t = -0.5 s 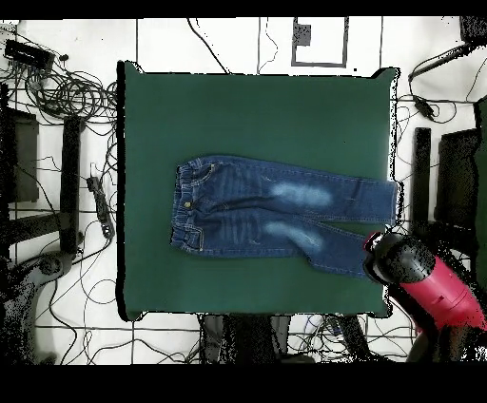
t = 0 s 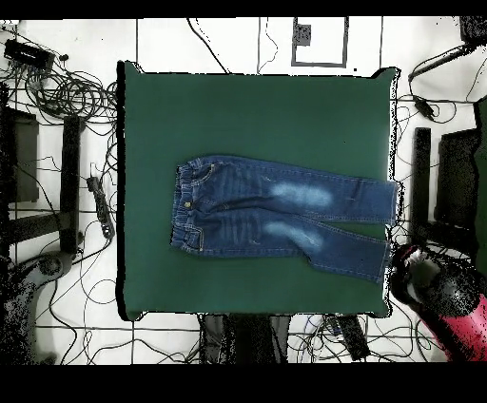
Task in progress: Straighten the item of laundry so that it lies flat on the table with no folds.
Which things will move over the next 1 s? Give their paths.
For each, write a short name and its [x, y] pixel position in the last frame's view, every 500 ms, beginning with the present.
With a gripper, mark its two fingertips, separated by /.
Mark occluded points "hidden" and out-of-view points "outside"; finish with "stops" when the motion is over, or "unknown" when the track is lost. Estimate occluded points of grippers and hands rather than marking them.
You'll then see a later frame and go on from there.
gripper: [409, 255]/[422, 267] [414, 251]/[428, 263] [388, 236]/[401, 247]

